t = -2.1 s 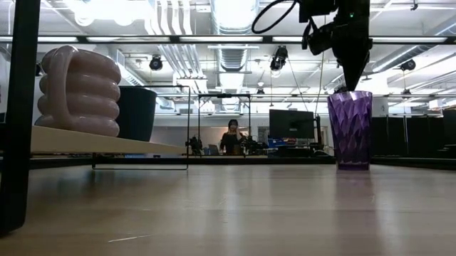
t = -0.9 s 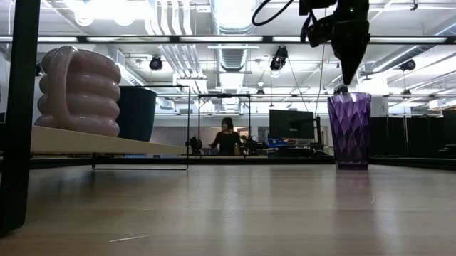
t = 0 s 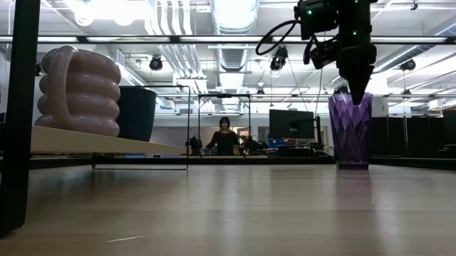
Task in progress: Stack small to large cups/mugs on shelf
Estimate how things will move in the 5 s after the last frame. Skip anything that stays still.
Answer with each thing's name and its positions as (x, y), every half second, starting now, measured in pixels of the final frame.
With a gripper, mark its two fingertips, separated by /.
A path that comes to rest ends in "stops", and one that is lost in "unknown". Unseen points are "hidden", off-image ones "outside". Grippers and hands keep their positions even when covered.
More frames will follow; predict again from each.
purple faceted tumbler: (351, 130) (339, 69) (295, 21) (256, 55) (229, 106) (212, 102) (201, 104) stops
robot's left gripper: outside outside outside outside outside outside outside outside (193, 1)/outside (197, 11)/(196, 4) (202, 25)/(202, 17)
robot's right gripper: (355, 106)/(354, 106) (353, 40)/(352, 40) outside (300, 4)/(300, 4) (263, 60)/(263, 60) (241, 53)/(238, 55) (211, 9)/(206, 14) outside outside outside outside

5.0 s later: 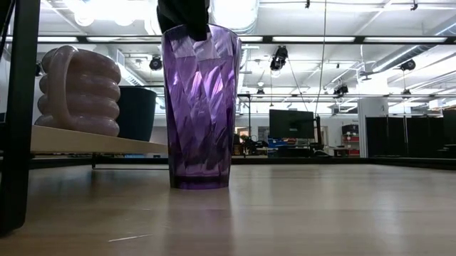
purple faceted tumbler: (201, 104) (201, 100) (141, 25) (25, 32) (20, 43) (15, 45) stops
robot's left gripper: (202, 25)/(202, 17) (202, 11)/(202, 11) outside outside outside outside outside outside outside outside outside

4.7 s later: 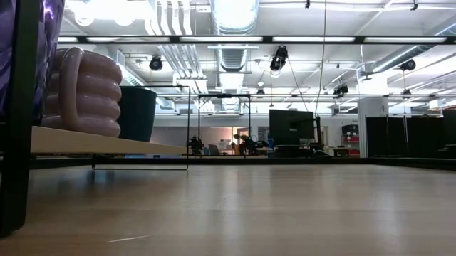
robot's left gripper: outside outside outside outside outside (93, 3)/(93, 3) (97, 37)/(97, 37) (97, 59)/(97, 59) (97, 49)/(97, 49) stops
robot's right gripper: outside outside outside outside outside outside (355, 16)/(355, 16) (365, 10)/(365, 10) (362, 22)/(362, 22) stops

